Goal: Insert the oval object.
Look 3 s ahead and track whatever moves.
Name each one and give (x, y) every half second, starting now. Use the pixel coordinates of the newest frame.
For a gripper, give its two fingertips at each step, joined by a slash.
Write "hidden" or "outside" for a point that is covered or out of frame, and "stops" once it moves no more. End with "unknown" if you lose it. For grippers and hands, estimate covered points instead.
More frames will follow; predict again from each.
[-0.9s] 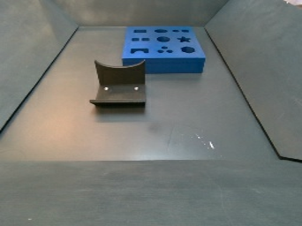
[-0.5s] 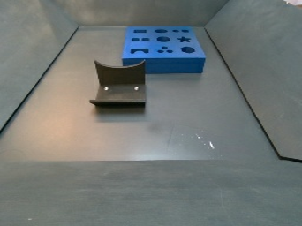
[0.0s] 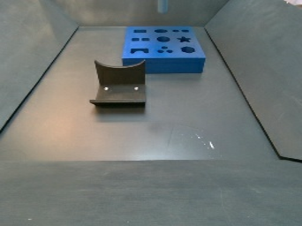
light blue oval peg: (163, 4) (163, 4) (164, 8) (164, 11) (163, 14) (162, 16) (161, 18)
robot gripper: outside outside outside (162, 5)/(164, 3) (160, 9)/(164, 7) (158, 14)/(163, 11) (156, 18)/(163, 15)

